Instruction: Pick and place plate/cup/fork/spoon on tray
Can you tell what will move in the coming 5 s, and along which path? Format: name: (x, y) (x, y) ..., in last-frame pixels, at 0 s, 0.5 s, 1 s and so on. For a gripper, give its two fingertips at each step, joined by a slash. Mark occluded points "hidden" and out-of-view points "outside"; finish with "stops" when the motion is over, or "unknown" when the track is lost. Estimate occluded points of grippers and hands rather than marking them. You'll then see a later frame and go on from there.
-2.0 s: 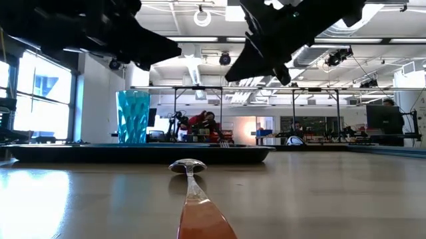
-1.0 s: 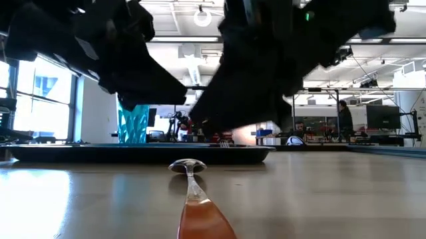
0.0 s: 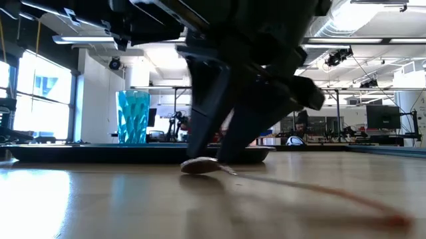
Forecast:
metal spoon with orange handle: (292, 187) (313, 177) (290, 136) (267, 95) (258, 93) (286, 66) (284, 67) (284, 63) (272, 78) (252, 105) (237, 122)
robot's left gripper: (181, 34)/(184, 29) (186, 36)/(189, 30) (181, 37)/(184, 31) (169, 1)/outside (203, 57)/(204, 54) (219, 36)/(217, 35) (236, 22)/(234, 21) (239, 30)/(238, 29) (247, 24)/(247, 24) (231, 63)/(231, 63) (228, 116)/(228, 116)
robot's right gripper: (196, 155)/(221, 161) (260, 180)/(278, 176) (257, 173)/(257, 173) (238, 85)/(238, 85) (234, 82)/(234, 82) (269, 58)/(269, 58) (266, 57)/(266, 57) (267, 54)/(267, 54) (264, 49)/(264, 50) (258, 96)/(260, 105) (265, 96)/(270, 104)

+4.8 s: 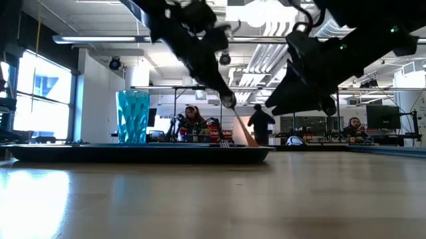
metal spoon with orange handle: (240, 121) (232, 125) (231, 127) (232, 127) (220, 125) (241, 116) (239, 132) hidden hidden hidden hidden
robot's left gripper: (230, 94)/(230, 94) (227, 112)/(227, 112) (221, 110)/(221, 110) (228, 107)/(228, 107) (214, 105)/(214, 105) (227, 95)/(227, 95) (226, 133)/(226, 133) (230, 129)/(229, 129) (237, 88)/(237, 86) (222, 21)/(222, 20) (176, 13)/(176, 13)
robot's right gripper: (266, 107)/(271, 115) (265, 97)/(271, 106) (263, 98)/(269, 106) (271, 103)/(278, 110) (272, 106)/(280, 112) (273, 106)/(280, 113) (270, 97)/(277, 105) (270, 97)/(277, 105) (272, 105)/(279, 111) (270, 22)/(269, 26) outside

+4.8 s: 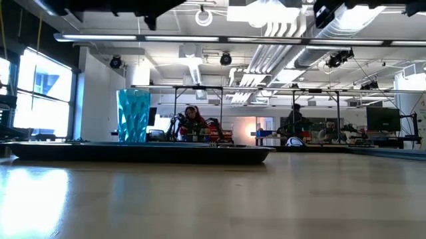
robot's left gripper: outside (166, 22)/(166, 22) (140, 42)/(140, 42) (130, 52)/(130, 52) (125, 52)/(125, 52) (110, 57)/(110, 57) (106, 61)/(106, 61) stops
robot's right gripper: outside outside (352, 13)/(352, 13) (349, 35)/(349, 35) (349, 54)/(349, 54) stops

